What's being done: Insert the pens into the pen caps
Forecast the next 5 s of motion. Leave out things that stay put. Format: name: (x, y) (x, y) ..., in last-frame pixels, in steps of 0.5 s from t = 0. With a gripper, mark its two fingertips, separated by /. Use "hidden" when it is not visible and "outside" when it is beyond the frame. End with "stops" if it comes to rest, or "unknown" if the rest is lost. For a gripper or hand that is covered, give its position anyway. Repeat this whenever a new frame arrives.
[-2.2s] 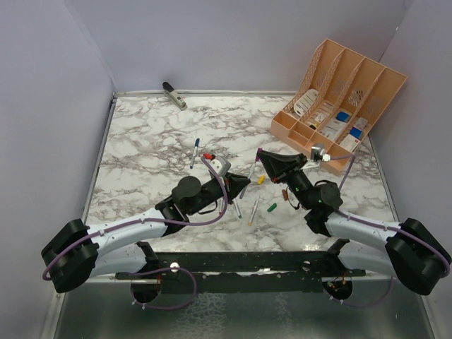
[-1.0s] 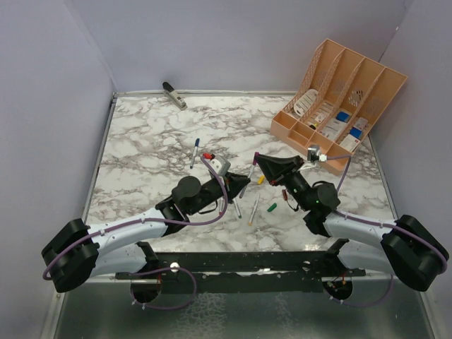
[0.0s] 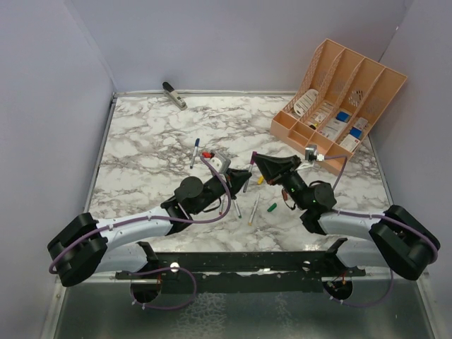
white pen with purple tip: (249, 174) (244, 172) (239, 172) (280, 139) hidden hidden hidden hidden hidden hidden hidden
purple pen cap: (253, 157) (249, 155) (246, 157) (286, 138) hidden hidden hidden hidden hidden hidden hidden
robot's left gripper: (250, 171)/(250, 171) (245, 167)/(245, 167) (241, 167)/(241, 167) (232, 145)/(232, 145) (224, 151)/(224, 151) (229, 152)/(231, 153) (236, 151)/(242, 155) (236, 156)/(242, 160) (235, 158)/(242, 162) stops
robot's right gripper: (253, 156)/(254, 156) (249, 155)/(250, 155) (246, 157)/(246, 157) (233, 181)/(233, 180) (253, 145)/(254, 145) (270, 93)/(279, 93) (302, 82)/(311, 85) (299, 106)/(304, 109) (304, 116)/(309, 119) (307, 122)/(311, 126) (304, 120)/(308, 125)

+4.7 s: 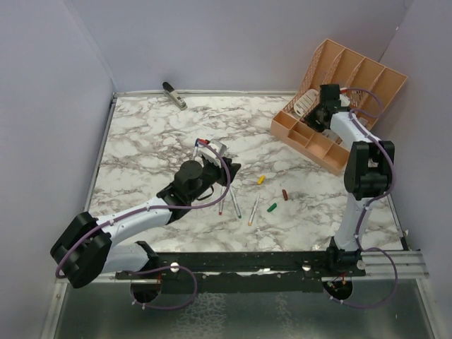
robot's left gripper: (234, 160)/(241, 164) (234, 161)/(240, 165) (234, 161)/(240, 165) (234, 161)/(240, 165) (234, 161)/(240, 165) (233, 161)/(239, 165) (236, 150)/(244, 154) (251, 103)/(259, 106) (221, 114)/(231, 117) (222, 114)/(233, 116) (217, 120)/(228, 122)
robot's right gripper: (305, 122)/(310, 126) (302, 119)/(306, 123) (302, 122)/(303, 123) (305, 122)/(305, 123) (312, 101)/(313, 101) (312, 115)/(313, 115) (313, 91)/(318, 93) (310, 93)/(320, 95) (309, 98)/(318, 100) (309, 116)/(316, 117) (307, 123)/(312, 124)

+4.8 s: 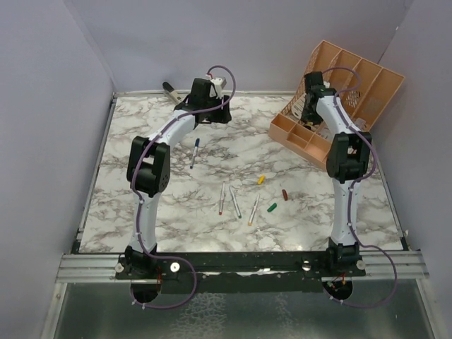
robot's left gripper: (219, 116)/(229, 117) (211, 137)/(222, 138) (204, 167)/(215, 170) (198, 194)/(209, 196) (204, 189)/(215, 192) (208, 192)/(219, 195) (209, 195)/(220, 198) (213, 198)/(224, 201) stops
robot's right gripper: (308, 123)/(314, 124) (310, 119)/(315, 120) (292, 129)/(298, 130) (278, 163)/(284, 163) (277, 174)/(282, 174) (280, 169)/(285, 169) (287, 172)/(292, 173) (289, 176)/(294, 177) (291, 183)/(295, 183) (288, 182)/(293, 183) (287, 183)/(292, 184)

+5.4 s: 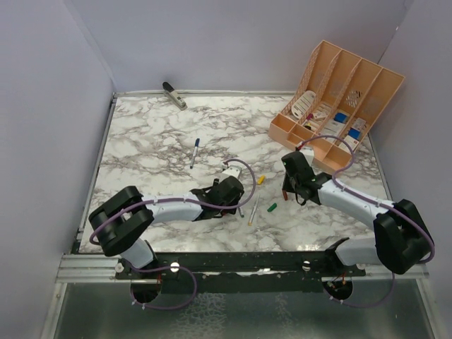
white pen with red tip: hidden hidden (226, 198) (224, 198) (222, 198) (222, 198) (222, 198) hidden hidden (242, 170) (243, 170)
red pen cap: (285, 194) (285, 194) (285, 194) (285, 194) hidden hidden hidden hidden hidden (250, 143) (250, 143)
robot's left gripper: (223, 205)/(233, 208) (222, 206)/(228, 208) (221, 201)/(227, 202) (221, 199)/(222, 200) (222, 200)/(223, 200) (222, 200)/(224, 200) (221, 201)/(222, 201) (223, 184)/(224, 185) (230, 176)/(231, 177) (241, 171)/(242, 172) (243, 169)/(245, 170)
robot's right gripper: (286, 183)/(291, 184) (286, 184)/(291, 185) (285, 183)/(290, 183) (285, 183)/(290, 184) (283, 192)/(289, 193) (282, 192)/(288, 193) (283, 191)/(285, 191) (272, 162)/(274, 163) (259, 132)/(261, 131) (251, 135)/(252, 134) (252, 139)/(253, 138)

